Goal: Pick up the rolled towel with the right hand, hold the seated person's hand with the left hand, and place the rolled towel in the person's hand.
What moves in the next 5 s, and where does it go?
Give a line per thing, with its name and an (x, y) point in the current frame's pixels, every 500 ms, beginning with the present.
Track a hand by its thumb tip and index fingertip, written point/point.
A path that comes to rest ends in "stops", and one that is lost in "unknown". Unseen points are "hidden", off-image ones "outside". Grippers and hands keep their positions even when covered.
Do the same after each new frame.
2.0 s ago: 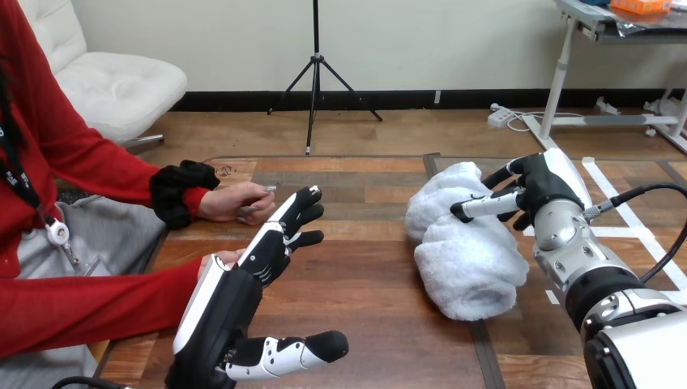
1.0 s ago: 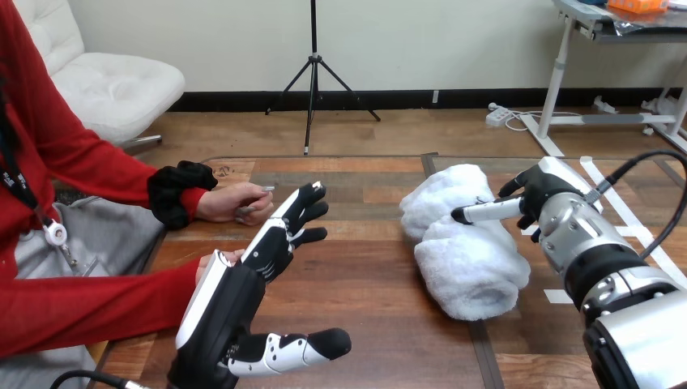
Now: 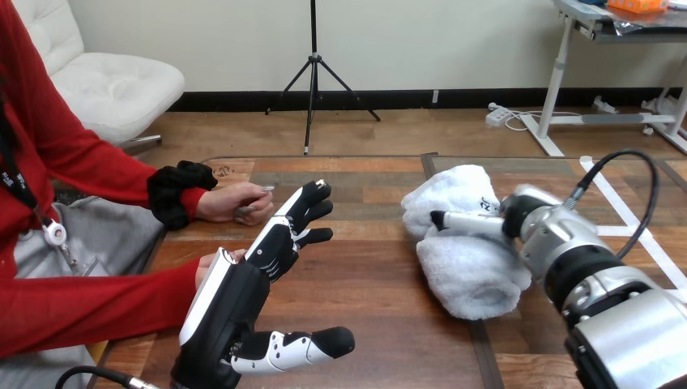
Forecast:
white rolled towel: (465, 242) (457, 242) (450, 241) (441, 239) (431, 237) (425, 236) (419, 246) (412, 250) (407, 239) (407, 231) (415, 201)
left robot hand: (352, 341)/(328, 186) (349, 340)/(326, 188) (338, 338)/(319, 184) (326, 341)/(310, 184) (320, 345)/(306, 189) (319, 348)/(306, 190) (322, 346)/(308, 186) (325, 349)/(312, 189) (327, 349)/(314, 189) (330, 348)/(315, 188) (333, 347)/(315, 187)
right robot hand: (432, 218)/(499, 207) (417, 202)/(482, 207) (406, 194)/(470, 206) (395, 192)/(457, 206) (386, 203)/(443, 205) (381, 233)/(433, 204) (389, 246)/(427, 210) (384, 247)/(421, 211) (380, 231)/(418, 200) (384, 220)/(421, 194) (396, 189)/(431, 167)

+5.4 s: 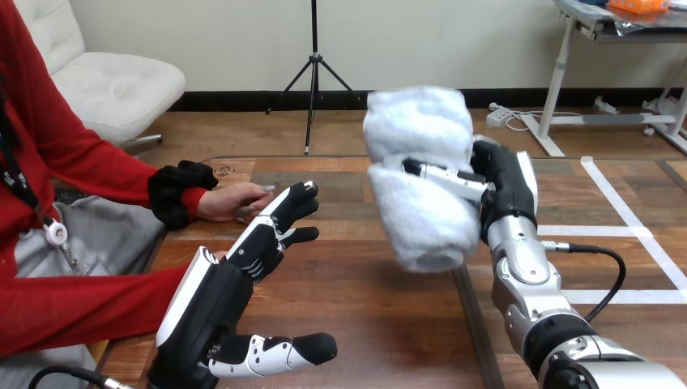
white rolled towel: (422, 176) (418, 158) (418, 156) (418, 173) (421, 192) (424, 201) (424, 212) (424, 228) (425, 238) stops
left robot hand: (335, 346)/(316, 186) (337, 348)/(315, 189) (336, 346)/(301, 197) (331, 341)/(284, 201) (311, 333)/(257, 196) (279, 332)/(228, 196) (249, 329)/(210, 200) (233, 330)/(201, 204) (217, 339)/(192, 215) (202, 347)/(181, 227) (192, 351)/(171, 237)
right robot hand: (405, 164)/(439, 145) (399, 149)/(435, 125) (399, 150)/(436, 120) (401, 170)/(436, 136) (404, 189)/(438, 152) (407, 198)/(442, 160) (407, 208)/(441, 167) (407, 224)/(440, 180) (409, 234)/(442, 188) (412, 234)/(446, 184) (413, 238)/(449, 183)

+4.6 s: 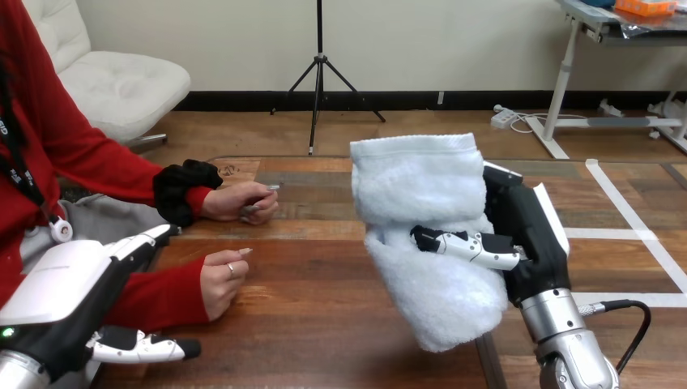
white rolled towel: (428, 236) (430, 240) (431, 243) (433, 246) (432, 248) (432, 250) (431, 252) (430, 252) (429, 252) (426, 254) (421, 257)
left robot hand: (200, 348)/(178, 230) (191, 351)/(169, 239) (182, 355)/(160, 248) (173, 358)/(151, 257) (174, 351)/(156, 257) (174, 345)/(160, 257) (176, 339)/(164, 258) (179, 334)/(170, 261) (183, 329)/(175, 265) (186, 328)/(179, 268) (188, 333)/(180, 273)
right robot hand: (412, 234)/(447, 183) (414, 239)/(450, 183) (415, 243)/(453, 184) (416, 247)/(456, 185) (415, 250)/(456, 185) (414, 253)/(455, 186) (413, 256)/(455, 186) (412, 256)/(454, 187) (412, 256)/(453, 188) (408, 256)/(448, 192) (405, 255)/(442, 198)
human hand on the left: (251, 250)/(242, 268) (251, 252)/(242, 269) (251, 254)/(242, 270) (251, 256)/(243, 271) (252, 259)/(243, 273) (252, 262)/(243, 275) (254, 265)/(245, 278) (262, 268)/(250, 280) (270, 271)/(256, 283) (277, 273)/(261, 285) (276, 274)/(261, 287)

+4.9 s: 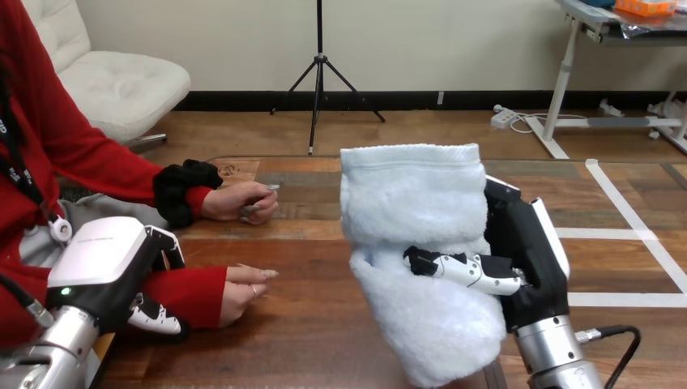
white rolled towel: (422, 258) (418, 251) (408, 245) (399, 243) (393, 249) (397, 247) (407, 238) (412, 232) stops
left robot hand: (188, 332)/(180, 272) (188, 339)/(178, 278) (193, 337)/(184, 276) (198, 336)/(190, 273) (200, 335)/(195, 270) (202, 338)/(196, 268) (202, 337)/(197, 272) (204, 338)/(200, 272) (206, 338)/(203, 268) (207, 339)/(206, 265) (210, 348)/(211, 264)
right robot hand: (406, 257)/(443, 199) (401, 247)/(439, 196) (392, 240)/(428, 189) (384, 239)/(418, 190) (378, 244)/(411, 200) (381, 241)/(415, 197) (392, 232)/(426, 188) (397, 227)/(432, 184) stops
human hand on the left: (276, 274)/(261, 287) (275, 275)/(260, 289) (282, 276)/(265, 290) (288, 276)/(271, 290) stops

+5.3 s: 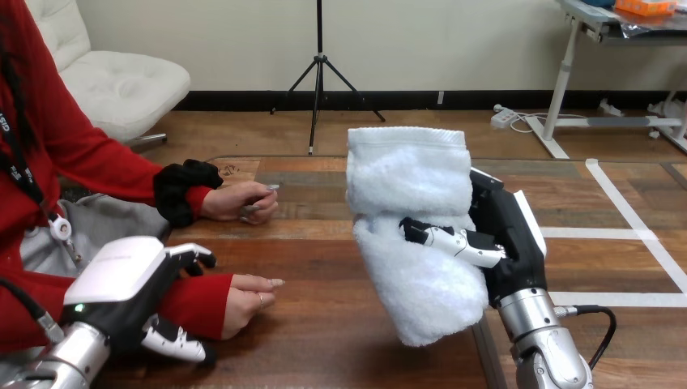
white rolled towel: (415, 232) (419, 224) (424, 208) (430, 206) (435, 205) (433, 204) (429, 204) (425, 205) (424, 205) (423, 209) (422, 213)
left robot hand: (214, 357)/(213, 264) (214, 358)/(207, 262) (215, 356)/(209, 259) (214, 354)/(212, 257) (213, 352)/(214, 262) (211, 350)/(210, 272) (210, 348)/(204, 275) (209, 347)/(201, 276) (209, 347)/(201, 277) (208, 350)/(198, 281) (206, 356)/(195, 284)
right robot hand: (401, 226)/(436, 184) (404, 219)/(439, 174) (408, 205)/(445, 157) (414, 204)/(453, 156) (419, 203)/(459, 155) (417, 202)/(457, 153) (413, 202)/(452, 152) (409, 203)/(449, 154) (408, 203)/(448, 154) (407, 206)/(446, 156) (406, 209)/(445, 159)

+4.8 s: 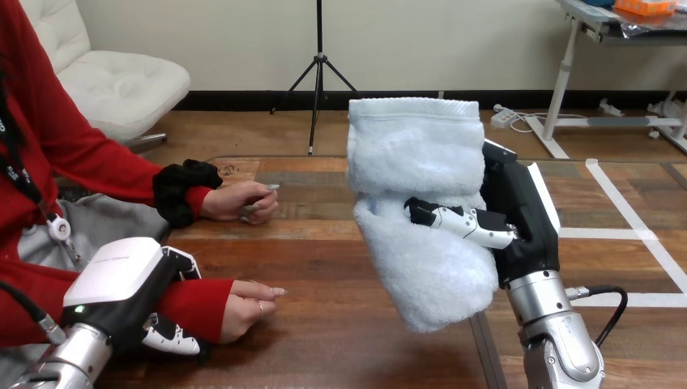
white rolled towel: (422, 211) (421, 218) (420, 225) (419, 232) (414, 244) (407, 253) (392, 254) (364, 256) (338, 263) (329, 265) (320, 268)
left robot hand: (207, 351)/(196, 283) (206, 360)/(195, 286) (207, 360)/(198, 286) (209, 358)/(200, 284) (212, 357)/(203, 281) (217, 352)/(208, 275) (225, 345)/(215, 266) (232, 334)/(222, 254) (236, 324)/(225, 243) (238, 316)/(224, 233) (240, 308)/(223, 223)
right robot hand: (406, 207)/(445, 157) (405, 213)/(444, 165) (405, 221)/(442, 174) (404, 226)/(440, 182) (400, 237)/(433, 195) (392, 246)/(424, 206) (378, 247)/(409, 209) (351, 250)/(381, 209) (324, 258)/(353, 212) (311, 262)/(341, 212) (299, 265)/(329, 212)
human hand on the left: (284, 291)/(270, 305) (282, 295)/(275, 311) (283, 292)/(290, 317) (284, 279)/(307, 325) (287, 273)/(314, 328) (293, 266)/(323, 322) (299, 253)/(332, 312) (305, 240)/(341, 298) (300, 222)/(343, 276) (281, 196)/(338, 247) (262, 170)/(334, 217)

